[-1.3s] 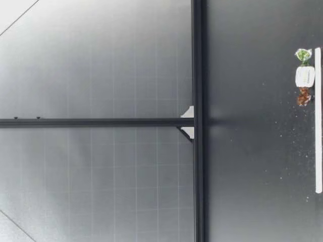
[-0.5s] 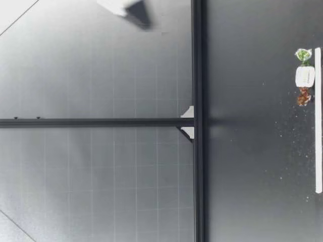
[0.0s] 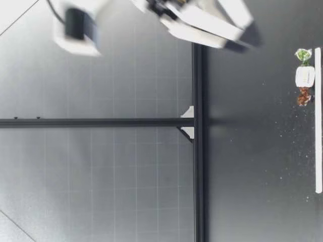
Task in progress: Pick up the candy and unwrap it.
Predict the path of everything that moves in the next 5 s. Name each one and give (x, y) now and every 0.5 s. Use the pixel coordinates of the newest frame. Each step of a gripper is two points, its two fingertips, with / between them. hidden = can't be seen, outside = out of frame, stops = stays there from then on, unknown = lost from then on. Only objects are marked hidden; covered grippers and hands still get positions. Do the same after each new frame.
wrapped candy: (304, 77) (303, 77) (302, 76) (301, 76) (237, 103) (173, 129) (135, 146) (131, 147) (122, 142) (122, 138) (123, 135)
robot's left gripper: outside outside outside outside outside (121, 204)/(128, 221) (127, 176)/(135, 189) (126, 173)/(128, 176) (127, 180)/(127, 180) stops
robot's right gripper: (255, 39)/(234, 47) (296, 50)/(268, 55) (309, 51)/(284, 53) (294, 48)/(292, 48) (211, 78)/(210, 78) (154, 103)/(154, 103) (131, 115)/(132, 115) (131, 115)/(131, 115) (124, 105)/(124, 104) (117, 95)/(118, 95) (122, 87)/(123, 87)

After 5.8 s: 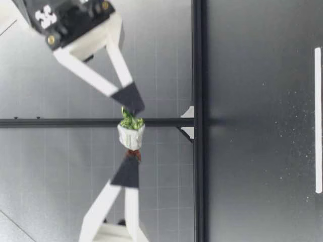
wrapped candy: (131, 134) (123, 134) (131, 136) (140, 136) (103, 126) (90, 119) (104, 124) (104, 133) (102, 150) (114, 145) (123, 151)
robot's left gripper: (133, 167)/(133, 167) (126, 178)/(126, 178) (132, 179)/(132, 179) (134, 175)/(134, 176) (104, 177)/(104, 177) (103, 166)/(103, 166) (93, 170)/(93, 170) (86, 171)/(86, 171) (86, 172)/(86, 172) (120, 187)/(120, 187) (94, 193)/(174, 202)
robot's right gripper: (127, 99)/(127, 99) (121, 85)/(122, 85) (131, 79)/(132, 79) (97, 73)/(114, 72) (34, 86)/(80, 91) (29, 119)/(85, 127) (45, 120)/(102, 128) (58, 120)/(114, 127) (92, 128)/(99, 129) (95, 126)/(95, 126) (100, 132)/(100, 132)

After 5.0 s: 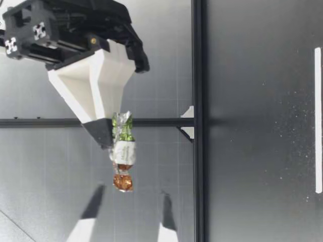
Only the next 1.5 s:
wrapped candy: (123, 151) (104, 133) (102, 119) (111, 113)
robot's left gripper: (94, 193)/(174, 202) (130, 179)/(144, 183) (124, 150)/(108, 151) (127, 131)/(111, 126)
robot's right gripper: (100, 132)/(100, 132) (81, 115)/(81, 115) (83, 100)/(83, 100) (85, 96)/(85, 96)

